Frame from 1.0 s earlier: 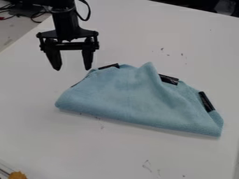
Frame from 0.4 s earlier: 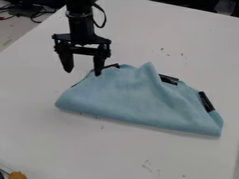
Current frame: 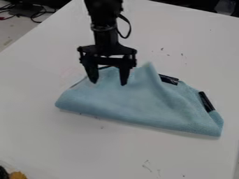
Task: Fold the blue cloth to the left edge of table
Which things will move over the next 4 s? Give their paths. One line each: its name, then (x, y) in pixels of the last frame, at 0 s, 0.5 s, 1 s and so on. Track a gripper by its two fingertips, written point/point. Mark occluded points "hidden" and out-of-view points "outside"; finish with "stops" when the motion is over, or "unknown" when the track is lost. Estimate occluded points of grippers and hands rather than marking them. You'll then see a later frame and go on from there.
blue cloth with black tape: (140, 99) (140, 99) (140, 99) (122, 90) (103, 81) (79, 72) (68, 68) stops
black robot gripper: (94, 83)/(123, 85) (118, 101)/(146, 105) (124, 106)/(150, 110) (107, 97)/(132, 101) (90, 88)/(114, 91) (68, 79)/(91, 82) (57, 74)/(80, 76) (51, 60)/(76, 63) (82, 56)/(109, 60)

